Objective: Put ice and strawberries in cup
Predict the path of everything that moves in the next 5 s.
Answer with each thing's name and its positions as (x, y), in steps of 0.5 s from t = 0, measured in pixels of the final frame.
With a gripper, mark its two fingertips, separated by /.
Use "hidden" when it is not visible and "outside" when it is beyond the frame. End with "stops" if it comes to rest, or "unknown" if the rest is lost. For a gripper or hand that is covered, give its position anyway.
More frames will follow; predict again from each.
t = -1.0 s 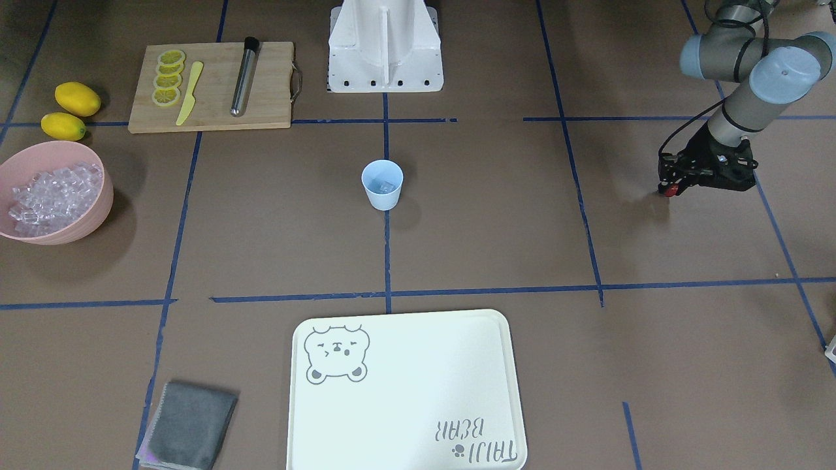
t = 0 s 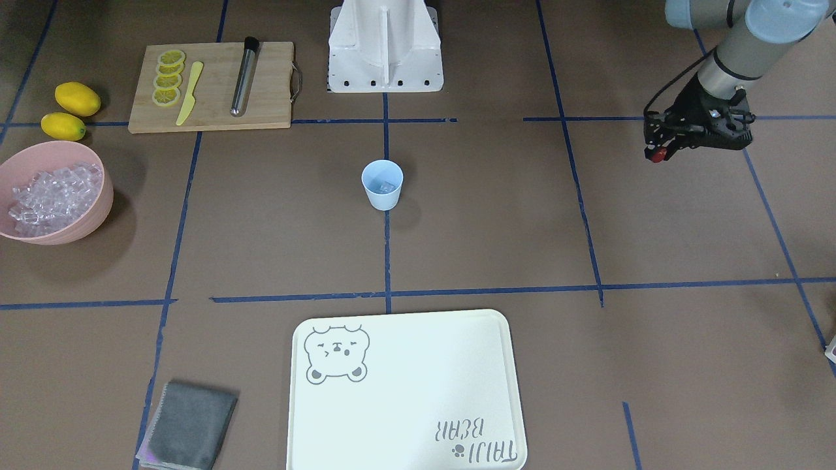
red strawberry: (658, 154) (617, 124) (574, 96) (499, 103) (455, 121) (425, 144) (395, 167) (381, 185) (379, 192) stops
robot's left gripper: (653, 137)/(637, 136) (633, 112)/(616, 111) (577, 97)/(560, 96) (502, 98)/(485, 99) (440, 126)/(423, 128) (400, 167)/(384, 169) (395, 169)/(380, 171) (408, 161)/(364, 166) (466, 171)/(417, 173) (618, 192)/(565, 184) (806, 182)/(752, 169)

